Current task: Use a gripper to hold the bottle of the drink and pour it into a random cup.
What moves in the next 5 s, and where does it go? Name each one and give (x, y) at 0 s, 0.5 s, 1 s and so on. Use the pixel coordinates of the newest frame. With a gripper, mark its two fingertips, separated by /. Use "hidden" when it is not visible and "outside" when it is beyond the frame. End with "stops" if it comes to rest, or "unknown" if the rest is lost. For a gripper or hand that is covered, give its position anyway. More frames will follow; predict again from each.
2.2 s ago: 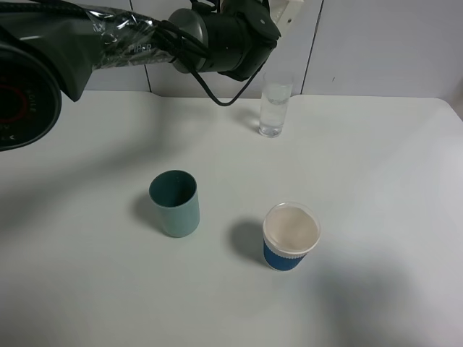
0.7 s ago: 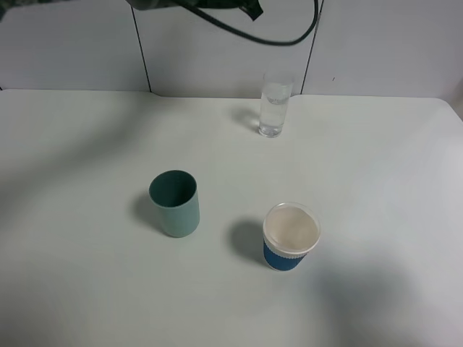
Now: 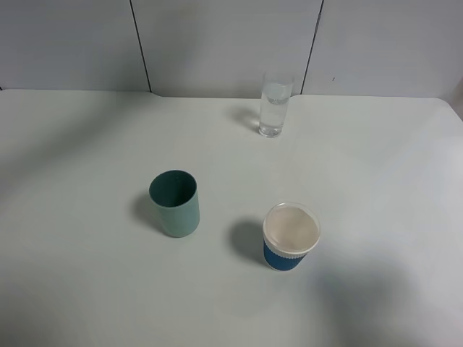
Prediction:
clear plastic bottle with green label: hidden (332, 4) (260, 22) (233, 17) (205, 23) (173, 50) (147, 91) (145, 83) (150, 98) (156, 113) (159, 122)
black robot gripper: outside outside (287, 16)/(266, 7) (259, 12)/(238, 5) (229, 21)/(210, 11) (195, 58)/(183, 37) (173, 108)/(159, 88) (169, 105)/(161, 86) (171, 124)/(168, 103) (174, 140)/(172, 118) (176, 149)/(174, 127)

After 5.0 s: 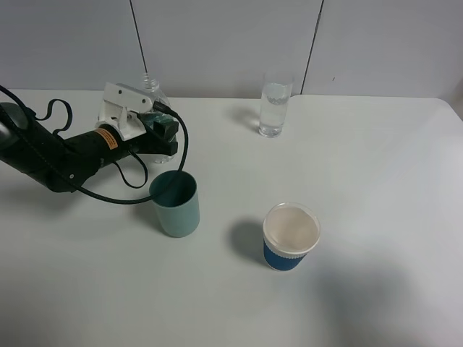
black robot gripper: (176, 149)/(174, 127) (176, 150)/(176, 128) (178, 154)/(179, 131) (180, 156)/(181, 132) (180, 155)/(181, 133) (180, 156)/(181, 134) (180, 157)/(183, 134) (171, 157)/(184, 134) (138, 151)/(150, 126) (90, 99)/(109, 80) (44, 44)/(75, 24)

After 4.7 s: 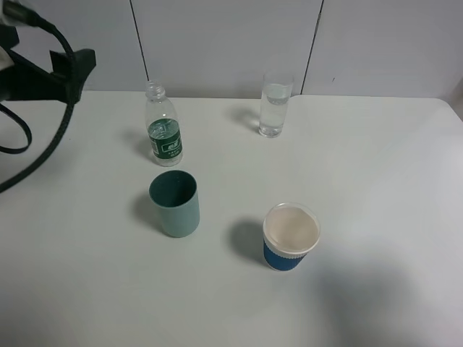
black robot gripper: (71, 72)/(93, 58) (30, 30)/(67, 7) outside outside outside outside outside outside outside outside outside

